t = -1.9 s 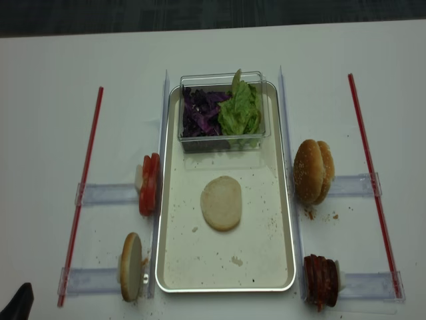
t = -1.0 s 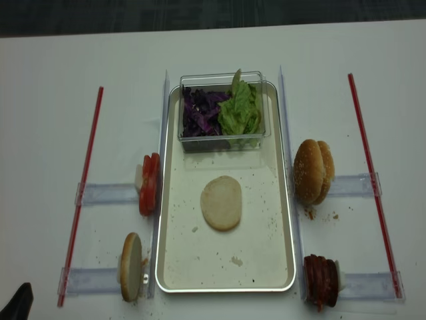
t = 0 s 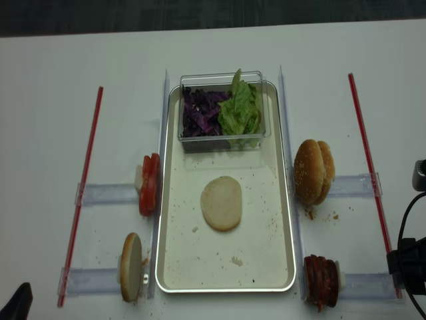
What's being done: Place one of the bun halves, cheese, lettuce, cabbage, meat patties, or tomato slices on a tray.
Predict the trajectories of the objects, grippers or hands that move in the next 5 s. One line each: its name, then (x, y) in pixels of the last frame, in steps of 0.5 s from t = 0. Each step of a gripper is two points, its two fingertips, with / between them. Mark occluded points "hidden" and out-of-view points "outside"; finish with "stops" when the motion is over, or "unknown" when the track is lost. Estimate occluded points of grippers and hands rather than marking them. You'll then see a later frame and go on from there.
right gripper: (401, 288)/(425, 290) (383, 203)/(425, 201) (351, 110)/(390, 110) (341, 86)/(377, 86) (310, 78)/(345, 76) (255, 94)/(289, 88) (219, 99)/(252, 97) (216, 113)/(248, 110) (216, 119)/(246, 115) (220, 121)/(244, 118) (227, 121)/(239, 119)

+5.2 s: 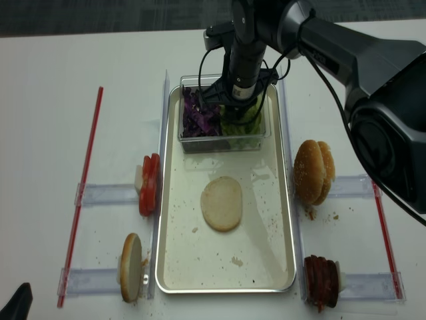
green lettuce leaf: (238, 112) (238, 111) (237, 97) (236, 89) (239, 109) (243, 141) (245, 172) (229, 191) (220, 205) (216, 202) (214, 199)
right gripper: (231, 121)/(236, 120) (231, 119)/(235, 119) (231, 102)/(235, 101) (233, 93)/(237, 93) (236, 111)/(241, 111) (241, 140)/(245, 140) (243, 169)/(248, 169) (227, 188)/(231, 188) (218, 204)/(223, 203) (215, 205)/(224, 203) (210, 209)/(231, 196)

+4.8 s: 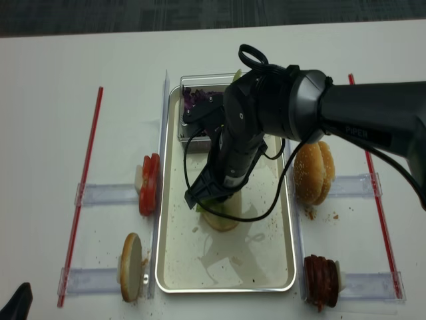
right gripper: (213, 206)/(226, 202) (207, 211)/(236, 190) (208, 198)/(240, 175) (209, 187)/(243, 162) (254, 136)/(294, 118) (328, 93)/(375, 88) (357, 101)/(406, 100) (372, 138)/(416, 137) (396, 188)/(425, 188) outside outside

